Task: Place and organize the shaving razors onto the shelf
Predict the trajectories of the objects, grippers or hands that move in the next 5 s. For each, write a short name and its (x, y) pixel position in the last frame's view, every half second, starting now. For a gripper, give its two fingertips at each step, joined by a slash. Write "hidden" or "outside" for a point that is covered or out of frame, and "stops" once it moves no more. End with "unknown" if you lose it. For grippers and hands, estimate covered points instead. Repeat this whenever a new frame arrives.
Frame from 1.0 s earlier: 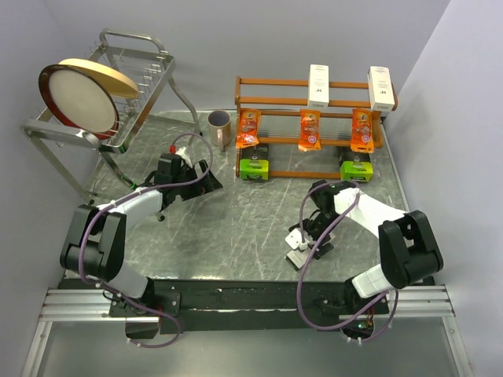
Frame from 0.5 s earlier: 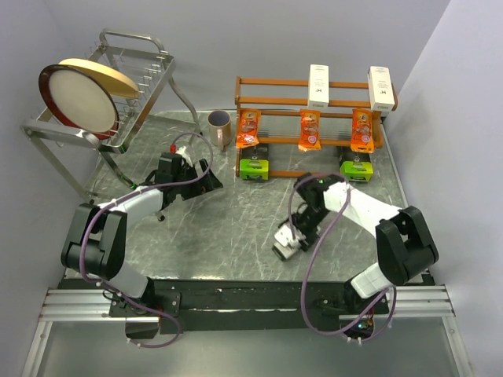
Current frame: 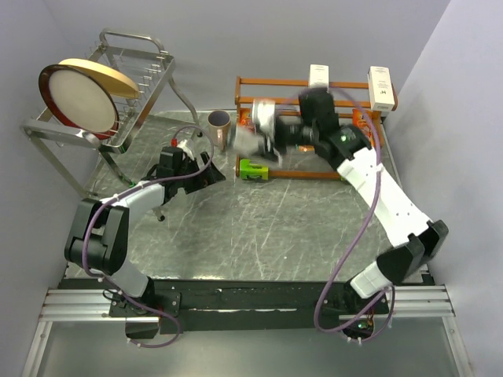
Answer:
white razor box: (251, 143) (251, 110) (250, 80) (252, 78) (252, 83) stops
robot's right gripper: (249, 154)/(251, 134) (237, 76)/(253, 68) (243, 72)/(259, 69) (243, 67)/(259, 65) (245, 68)/(261, 68) (260, 59)/(263, 59) (270, 73)/(270, 73) (261, 79)/(261, 79) (259, 80)/(259, 80) (268, 89)/(268, 89) (259, 92)/(259, 92)

